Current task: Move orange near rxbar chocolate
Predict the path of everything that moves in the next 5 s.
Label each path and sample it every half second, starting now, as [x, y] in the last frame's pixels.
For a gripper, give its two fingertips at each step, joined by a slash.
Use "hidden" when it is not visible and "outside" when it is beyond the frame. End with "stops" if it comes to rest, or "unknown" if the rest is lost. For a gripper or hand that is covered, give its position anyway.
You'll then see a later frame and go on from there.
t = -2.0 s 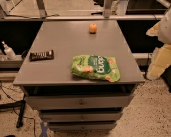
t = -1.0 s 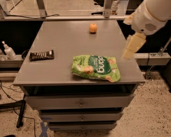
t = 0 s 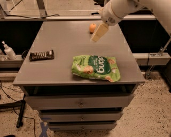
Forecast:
robot gripper: [92, 41]/[99, 12] [90, 39]/[97, 13] [90, 38]/[98, 14] [92, 37]/[102, 15] [95, 36]/[106, 15] [94, 36]/[106, 16] [93, 35]/[105, 18] [90, 33]/[101, 19] [91, 32]/[98, 22] [91, 30]/[94, 24] [90, 29]/[92, 24]

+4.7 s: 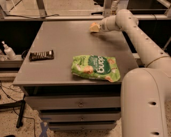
orange: [94, 27] [92, 26] [91, 24] [88, 25] [84, 27] [80, 31] [71, 34] [67, 36] [65, 42] [64, 46] [63, 48]
robot gripper: [91, 30]/[93, 25] [89, 28]/[92, 23] [88, 27]/[90, 22] [85, 29]/[87, 23] [81, 31]/[83, 25] [77, 35]/[79, 28] [68, 39]/[70, 31] [65, 41]/[67, 33] [63, 46]/[64, 39] [63, 51]/[64, 43] [61, 54]/[62, 45]

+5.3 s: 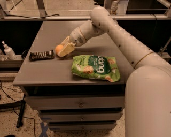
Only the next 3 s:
orange: [60, 50] [58, 50] [57, 50] [57, 47] [56, 45] [59, 46] [63, 47]
robot gripper: [59, 55]/[59, 47] [58, 57]/[58, 46] [59, 60]/[59, 42] [61, 55]/[60, 36] [65, 43]/[65, 23] [72, 31]/[74, 10] [81, 22]/[87, 0]

